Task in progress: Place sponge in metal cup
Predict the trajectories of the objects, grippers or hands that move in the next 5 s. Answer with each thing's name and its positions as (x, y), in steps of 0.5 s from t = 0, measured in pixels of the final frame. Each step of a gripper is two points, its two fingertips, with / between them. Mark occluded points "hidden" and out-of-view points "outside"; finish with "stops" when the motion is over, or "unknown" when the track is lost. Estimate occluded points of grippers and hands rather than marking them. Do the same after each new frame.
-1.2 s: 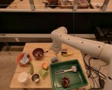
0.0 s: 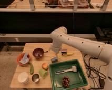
robot's right gripper: (58, 59)/(50, 50) (58, 59)/(50, 50) (58, 59)/(50, 50) (58, 59)/(50, 50) (57, 58)/(49, 49) (57, 55)/(49, 47) (59, 58)/(51, 50) (59, 61)/(52, 53) (59, 61)/(52, 53) (59, 60)/(52, 52) (57, 59)/(53, 55)

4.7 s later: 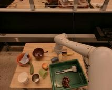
blue-gray sponge: (55, 59) (54, 59) (53, 59) (47, 56) (41, 59) (35, 64) (32, 70) (32, 76) (33, 78) (34, 77) (35, 77)
robot's right gripper: (59, 60)/(52, 53) (56, 59)/(53, 56) (55, 59)/(52, 56) (51, 55)/(47, 53) (40, 60)/(36, 58) (39, 60)/(35, 59) (34, 69)/(29, 68) (34, 74)/(28, 73) (35, 75)/(30, 74) (37, 74)/(32, 73) (37, 74)/(32, 74)

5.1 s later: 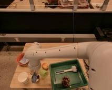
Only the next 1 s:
robot's right gripper: (37, 75)/(32, 74) (41, 75)/(27, 73) (42, 75)/(27, 73)

